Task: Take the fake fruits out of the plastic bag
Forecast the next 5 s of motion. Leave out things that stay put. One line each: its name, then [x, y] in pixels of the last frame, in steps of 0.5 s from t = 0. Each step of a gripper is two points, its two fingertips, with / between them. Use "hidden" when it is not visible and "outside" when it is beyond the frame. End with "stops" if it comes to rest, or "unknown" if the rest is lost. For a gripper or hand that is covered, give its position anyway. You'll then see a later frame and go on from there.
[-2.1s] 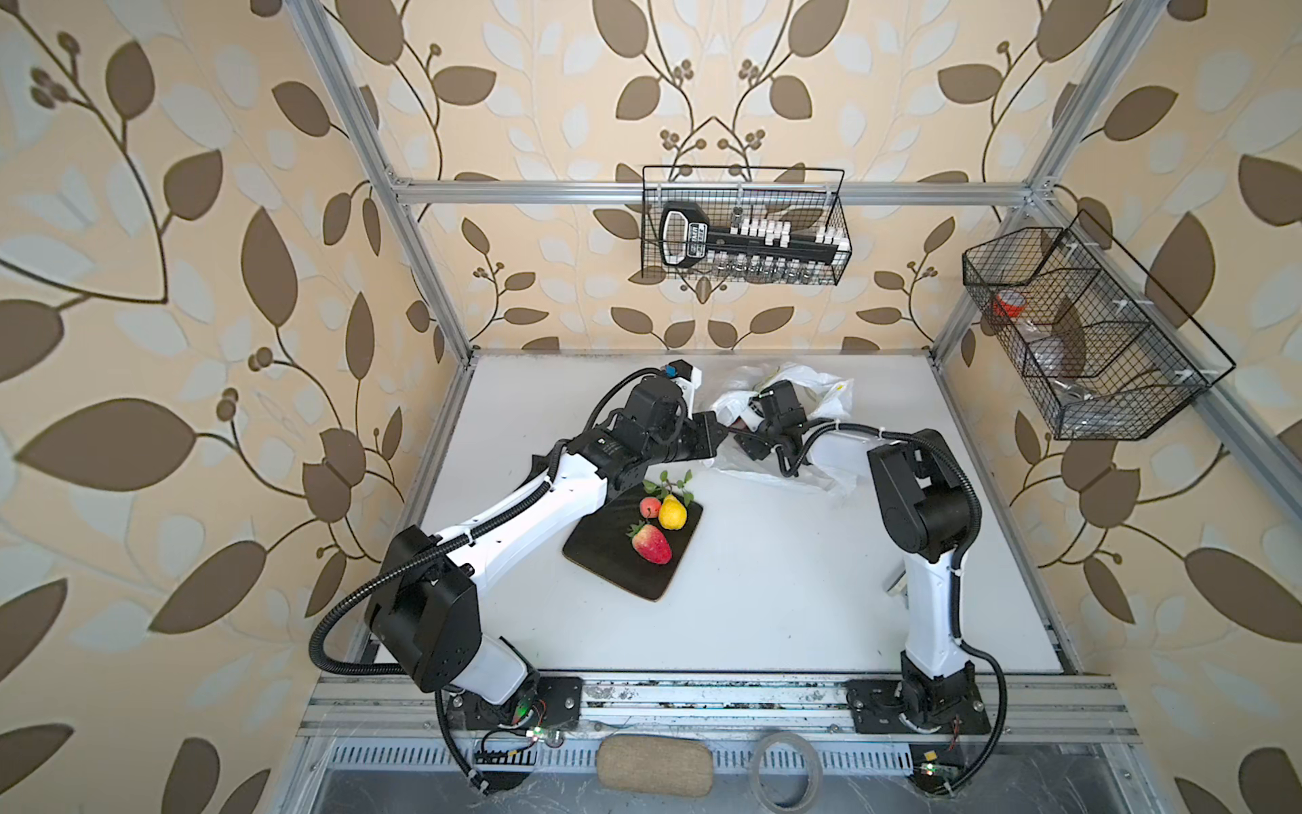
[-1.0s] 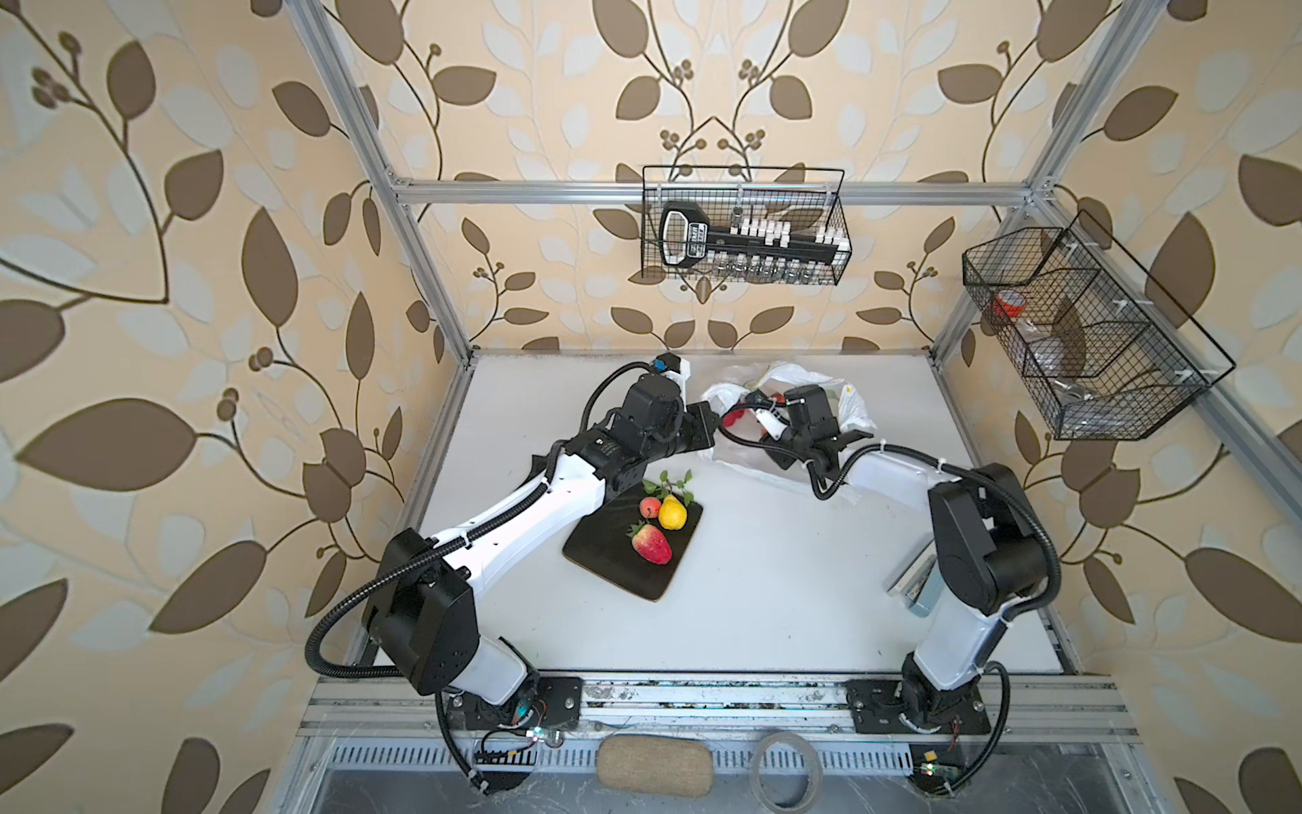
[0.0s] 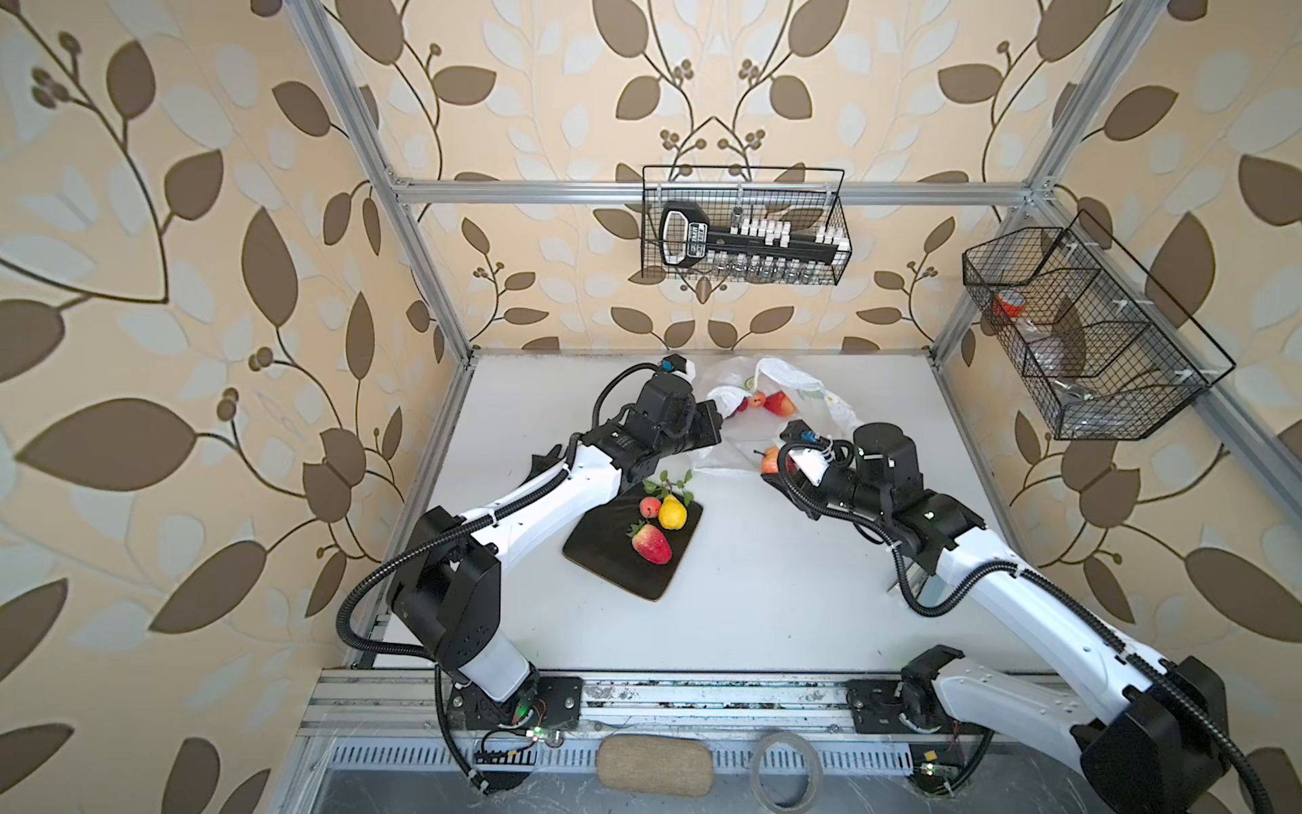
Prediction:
red-orange fake fruit: [775, 462] [730, 562] [669, 594] [641, 580] stops
robot's right gripper: [764, 475]/[778, 455] [724, 574]/[728, 546] [662, 606]/[665, 579] [630, 590]/[635, 563] [627, 592]/[636, 551] [645, 610]/[651, 552] [709, 566]/[730, 514] [731, 464]/[759, 451] [749, 446]/[765, 446] [734, 460]/[750, 459] [724, 430]/[750, 439]

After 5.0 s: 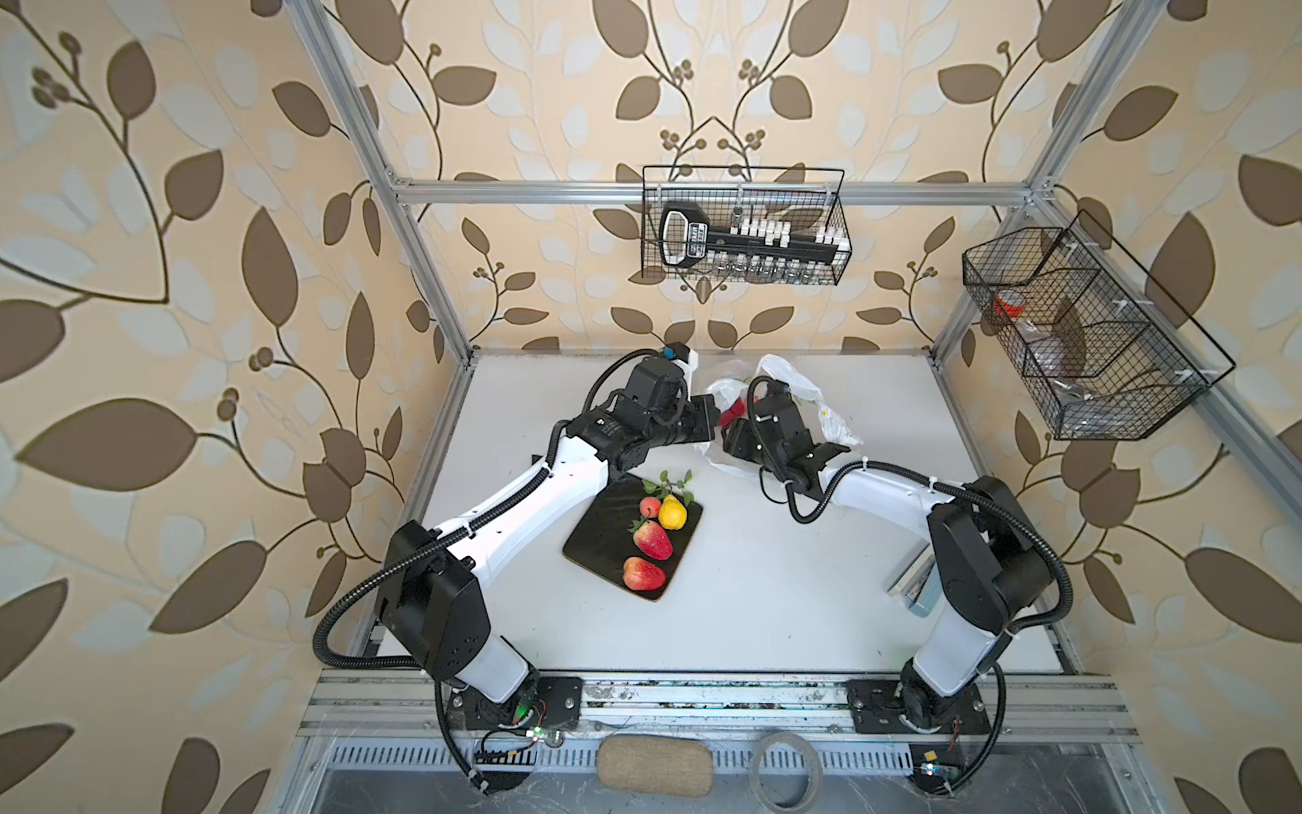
small red fake strawberry: [732, 413] hidden hidden hidden hidden hidden hidden [747, 405] [757, 406] stops
robot's left gripper: [718, 414]/[719, 414] [722, 419]/[723, 419] [726, 427]/[727, 427] [729, 432]/[730, 432] [727, 437]/[728, 437] [714, 440]/[715, 440] [710, 439]/[711, 439] [704, 420]/[706, 420] [714, 420]/[715, 420] [728, 382]/[729, 382] [726, 389]/[727, 389]
robot's right gripper: [724, 430]/[750, 438] [717, 414]/[741, 434] [713, 406]/[733, 431] [705, 403]/[722, 430] [704, 404]/[715, 422] [711, 409]/[719, 423] [742, 421]/[749, 433] [764, 411]/[770, 424] [752, 421]/[758, 433] [746, 435]/[756, 443] [754, 423]/[767, 427]

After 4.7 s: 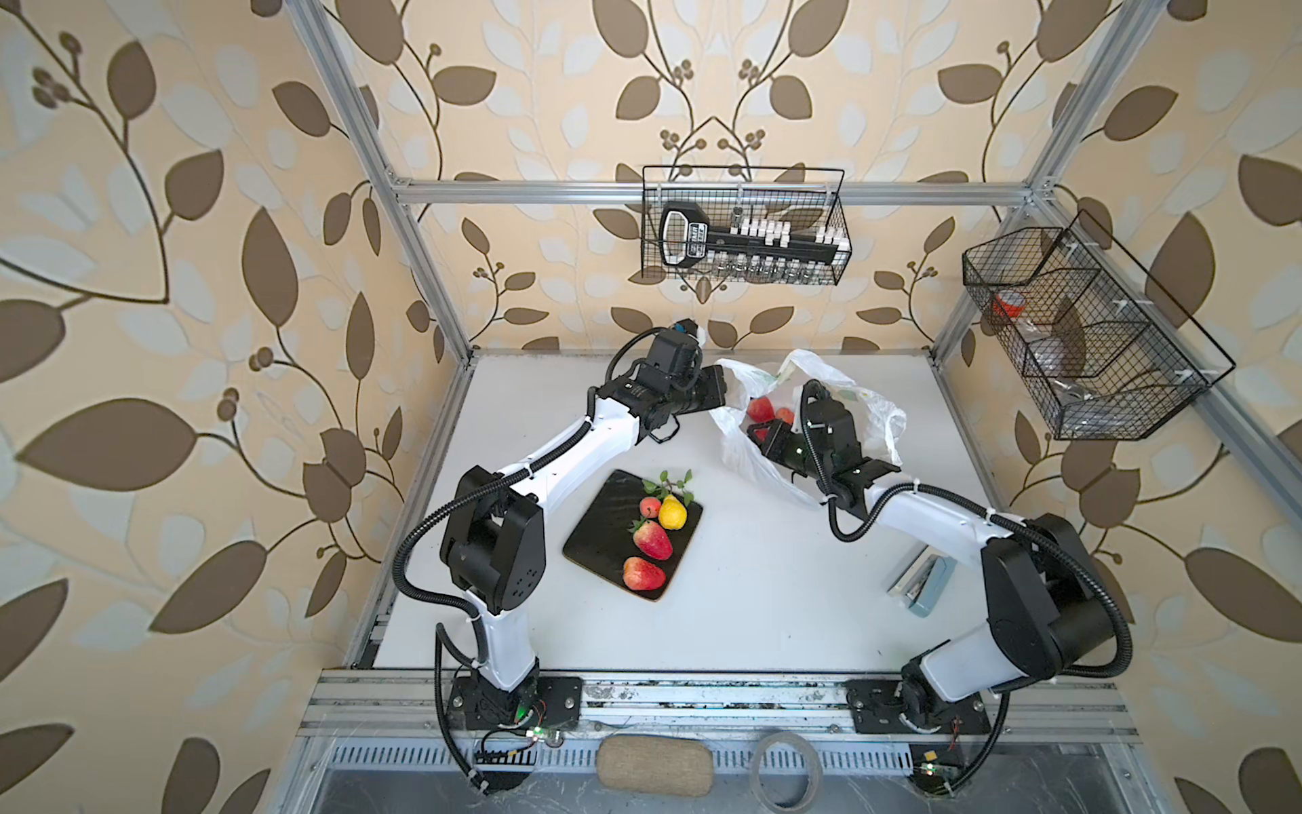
white plastic bag: [808, 427] [805, 434] [802, 440] stops
red and cream fake strawberry: hidden hidden [785, 438] [791, 426] [799, 413] [760, 433] [690, 478] [620, 522] [592, 539] stops
red-orange fake strawberry: [783, 417] [791, 421] [798, 425] [806, 426] [814, 427] [818, 427] [818, 427] [818, 427] [818, 427] [818, 427] hidden
robot's left gripper: [725, 387]/[726, 387] [724, 403]/[725, 403] [707, 409]/[745, 404] [703, 403]/[745, 401] [620, 388]/[669, 373] [534, 429]/[583, 398] [470, 474]/[525, 437] [469, 487]/[525, 451] [482, 484]/[537, 450] [495, 464]/[551, 434] [571, 438]/[622, 421]
robot's right gripper: [751, 429]/[762, 435] [758, 414]/[770, 417] [777, 407]/[789, 411] [816, 430]/[829, 433] [837, 388]/[852, 390] [674, 418]/[687, 412] [584, 498]/[597, 489] [578, 527]/[590, 518] [570, 532]/[598, 510] [587, 478]/[614, 447] [724, 441]/[755, 425]

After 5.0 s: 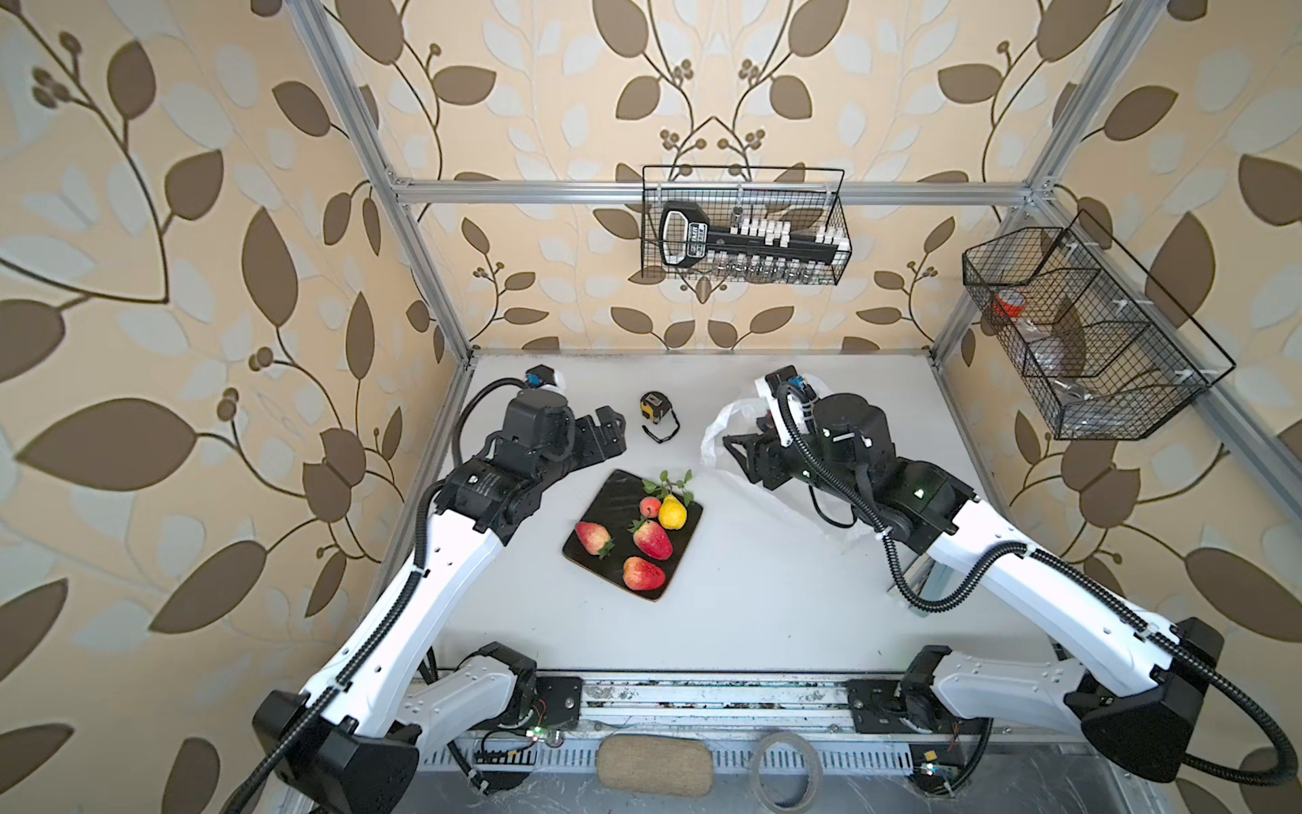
small fake peach: hidden [795, 427] [795, 427] [782, 425] [769, 423] [773, 423] hidden hidden hidden hidden hidden
robot's left gripper: [572, 438]/[622, 421] [684, 444]/[730, 443] [718, 439]/[736, 440] [734, 428]/[735, 428] [738, 426]/[739, 426] [739, 433]/[739, 433] [749, 455]/[751, 456] [755, 473]/[756, 473] [753, 485]/[753, 485] [744, 487]/[745, 488] [737, 483]/[738, 483]
robot's right gripper: [724, 441]/[755, 425] [786, 463]/[812, 441] [789, 471]/[807, 444] [798, 466]/[815, 443] [790, 454]/[816, 431] [789, 441]/[820, 439] [775, 412]/[795, 434] [774, 413]/[791, 442] [767, 396]/[780, 424] stops

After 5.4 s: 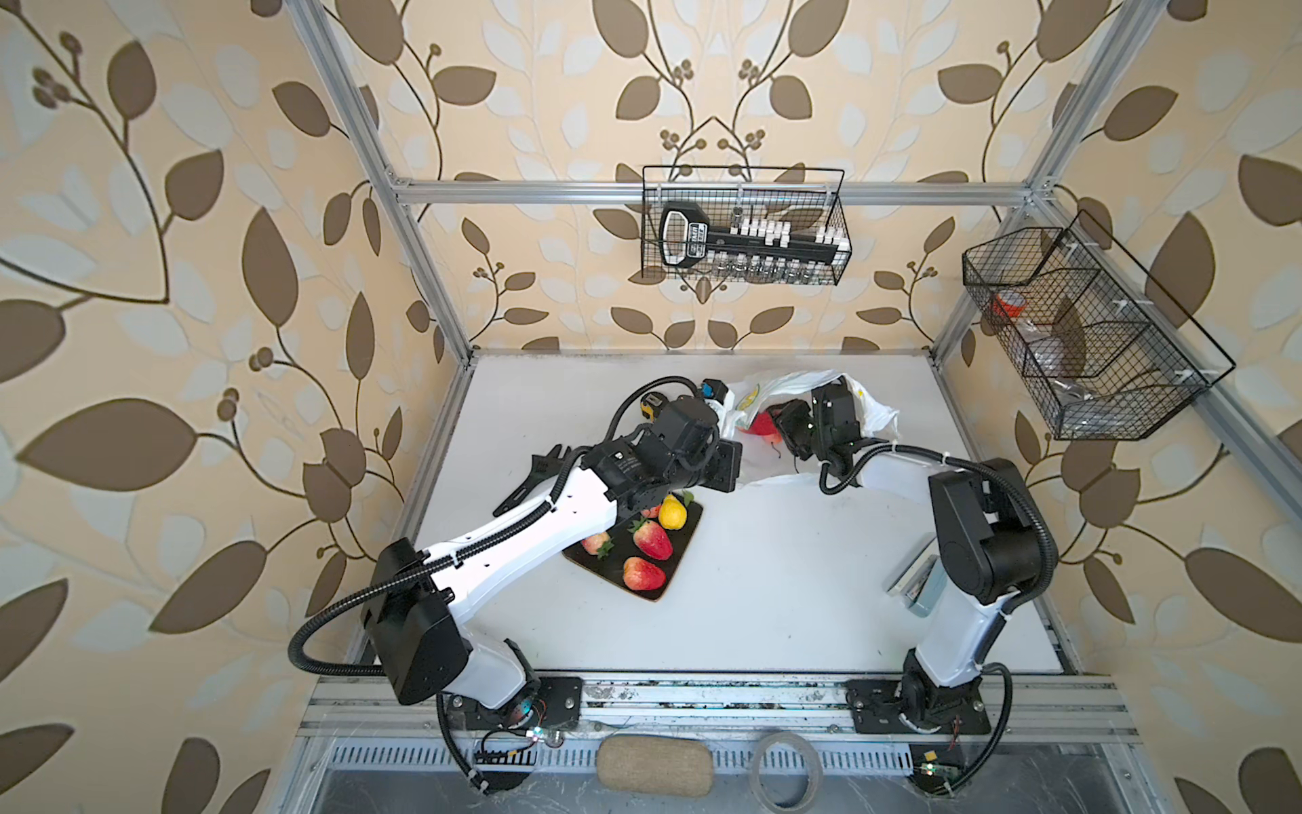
red-orange fake strawberry: [765, 423] [768, 443] [785, 437] [805, 437] [815, 449] [743, 475] [635, 513] [606, 499] hidden [606, 509] [606, 509]
robot's left gripper: [738, 457]/[739, 457] [741, 428]/[742, 428] [735, 415]/[736, 415] [735, 421]/[746, 423] [722, 418]/[767, 424] [588, 372]/[645, 360] [454, 439]/[512, 406] [460, 461]/[519, 429] [483, 463]/[540, 434] [490, 456]/[547, 428] [565, 440]/[620, 428]
robot's right gripper: [771, 410]/[781, 427] [769, 428]/[782, 442] [787, 420]/[803, 428] [799, 426]/[816, 427] [813, 451]/[830, 445] [740, 476]/[753, 459] [629, 524]/[644, 505] [597, 498]/[616, 485] [599, 507]/[625, 491] [597, 487]/[634, 464] [690, 468]/[728, 444]

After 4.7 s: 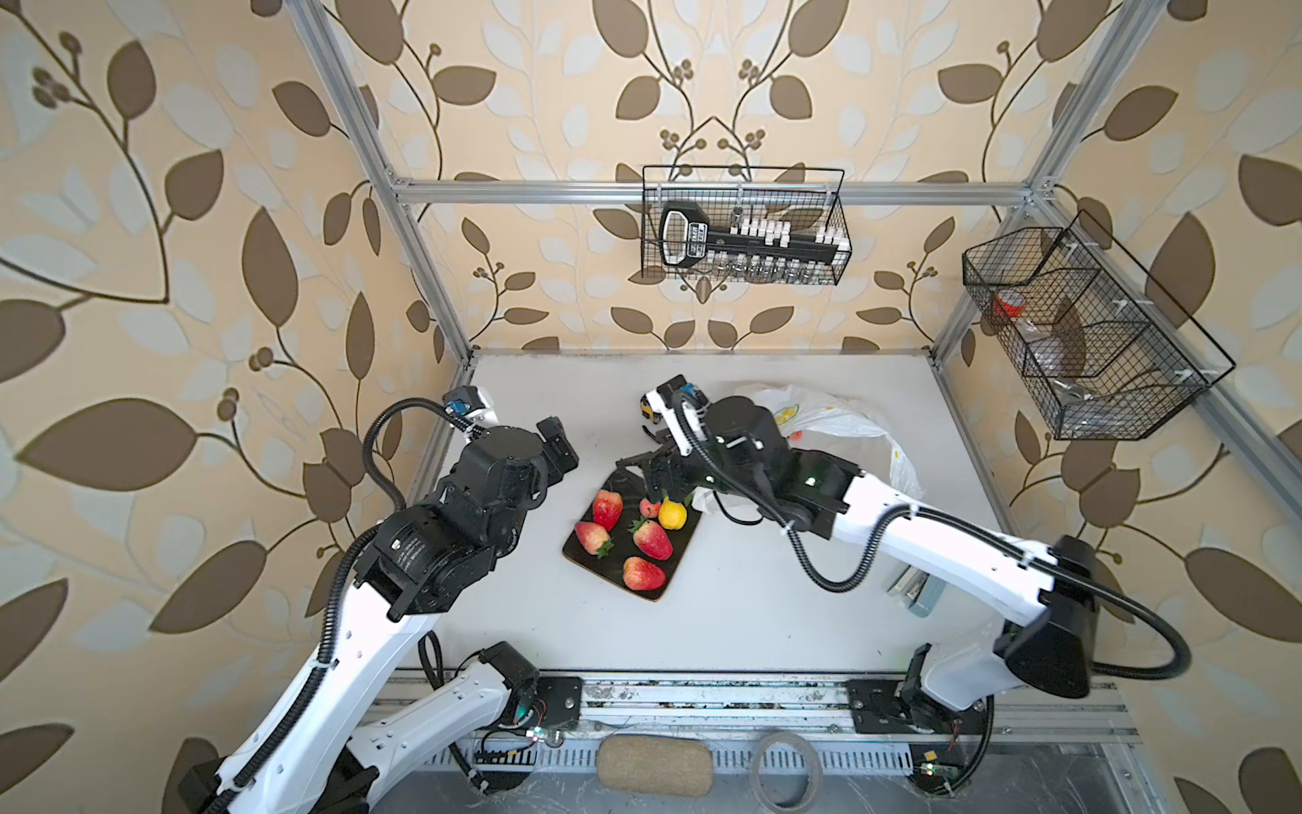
small fake peach: [793, 433] [793, 433] [793, 433] [792, 432] [791, 429] [789, 433] [780, 437] [773, 438] hidden hidden [745, 440]
robot's left gripper: [502, 450]/[559, 423] [630, 451]/[678, 454] [688, 483]/[721, 493] [716, 476]/[722, 478] [731, 465]/[732, 465] [744, 479]/[745, 480] [743, 481]/[744, 482] [740, 484]/[741, 485] [737, 489]/[738, 489] [739, 485]/[740, 485] [748, 478]/[749, 478]
robot's right gripper: [619, 465]/[656, 438] [746, 487]/[785, 473] [773, 519]/[815, 514] [769, 519]/[809, 520] [779, 486]/[801, 502] [774, 452]/[790, 474] [778, 446]/[799, 461] [772, 440]/[796, 455] [755, 427]/[778, 440] [748, 440]/[761, 461] [743, 408]/[758, 434]

